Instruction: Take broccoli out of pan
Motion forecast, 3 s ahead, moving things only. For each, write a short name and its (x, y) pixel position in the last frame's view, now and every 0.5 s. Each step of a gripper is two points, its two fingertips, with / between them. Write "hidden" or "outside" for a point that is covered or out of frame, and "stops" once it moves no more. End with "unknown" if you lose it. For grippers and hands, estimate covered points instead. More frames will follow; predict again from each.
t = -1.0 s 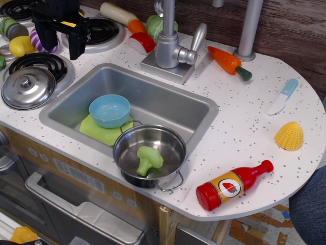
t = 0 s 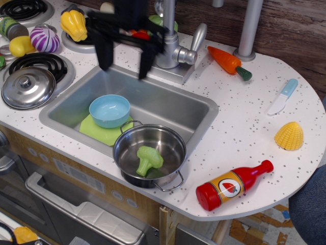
green toy broccoli: (149, 160) (149, 160) (149, 160) (144, 156) (146, 153) (177, 131) (218, 109)
black robot gripper: (105, 69)/(142, 79) (121, 112)/(157, 125) (126, 142)/(160, 157) (124, 152)/(156, 166) (132, 156)/(159, 166) (163, 136)/(190, 145) (202, 115)/(232, 121)

